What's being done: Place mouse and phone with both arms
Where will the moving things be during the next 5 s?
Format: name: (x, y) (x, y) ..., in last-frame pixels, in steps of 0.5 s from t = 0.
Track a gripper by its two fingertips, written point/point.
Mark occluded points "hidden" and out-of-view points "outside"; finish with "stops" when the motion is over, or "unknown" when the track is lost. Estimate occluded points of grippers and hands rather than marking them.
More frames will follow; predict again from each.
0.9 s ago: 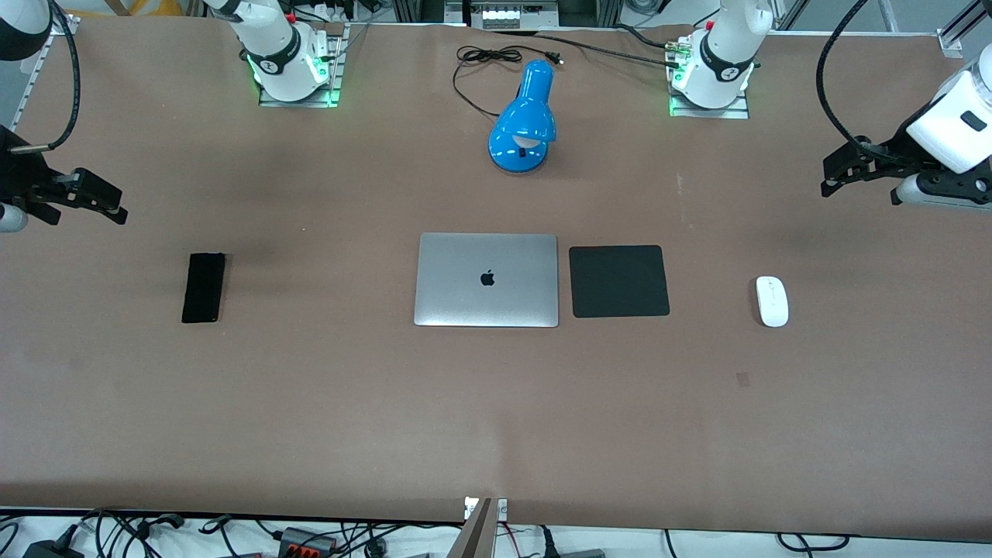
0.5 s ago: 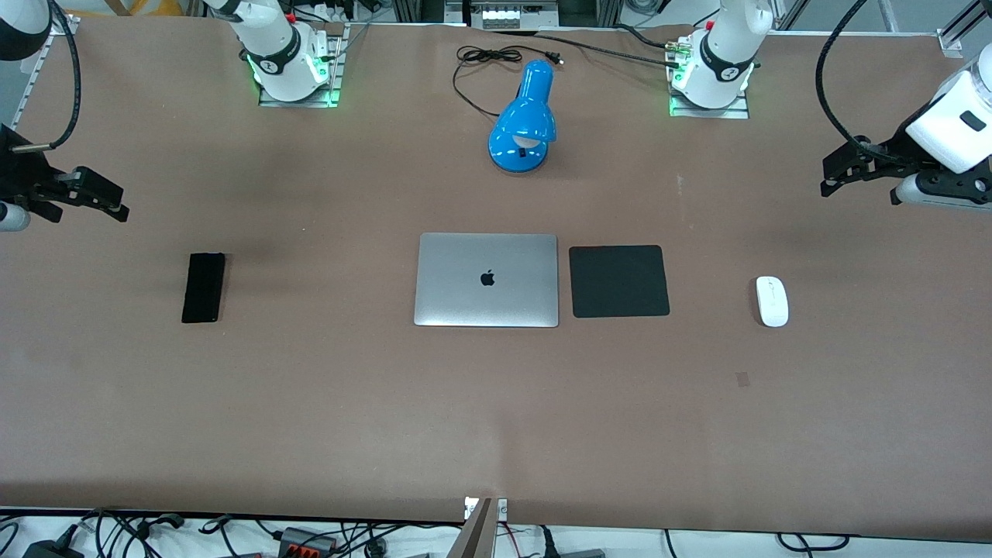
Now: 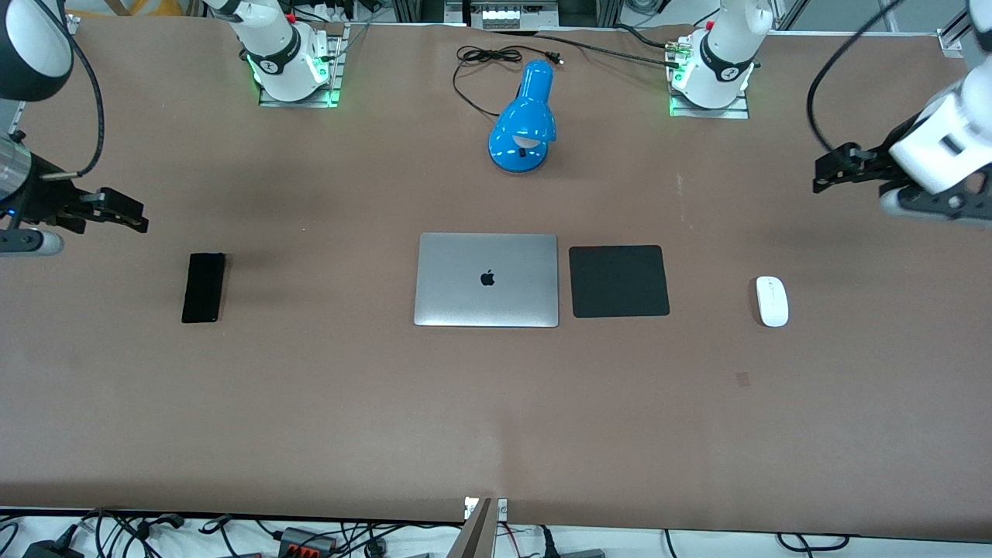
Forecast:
black smartphone: (203, 287) (203, 287) (203, 287) (203, 287) (203, 287) (203, 287) (208, 285) (216, 290) (289, 290) (345, 286) (370, 285)
white computer mouse: (772, 301) (772, 301) (772, 301) (772, 301) (769, 300) (754, 298) (656, 285) (637, 287) stops
robot's left gripper: (815, 187)/(876, 194) (777, 251)/(826, 254) (775, 305)/(816, 304) (755, 301)/(795, 300) (752, 298)/(783, 298) (739, 292)/(765, 295) (639, 280)/(665, 282) (621, 283)/(646, 282) (627, 289)/(667, 285) (699, 299)/(748, 291) (782, 250)/(841, 253)
robot's right gripper: (86, 228)/(143, 227) (117, 262)/(169, 262) (152, 293)/(195, 295) (174, 297)/(214, 300) (177, 292)/(216, 295) (186, 288)/(224, 291) (192, 286)/(222, 288) (200, 292)/(232, 292) (272, 296)/(304, 297) (329, 286)/(361, 290) (355, 284)/(386, 287)

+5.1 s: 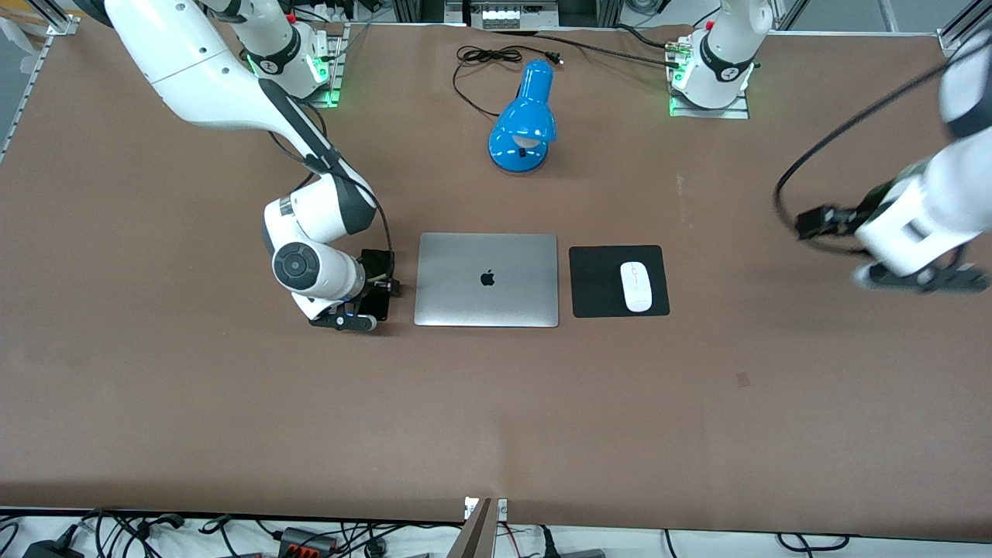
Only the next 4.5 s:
robot's left gripper: (800, 235)/(862, 237) (826, 207)/(887, 211) (823, 208)/(884, 213) (820, 208)/(881, 213) (817, 202)/(878, 208) (818, 204)/(880, 209) stops
robot's right gripper: (357, 285)/(388, 288) (334, 295)/(376, 299) (220, 300)/(273, 304) (107, 290)/(166, 297) (39, 264)/(103, 270) (47, 221)/(109, 227) (58, 202)/(118, 206) stops

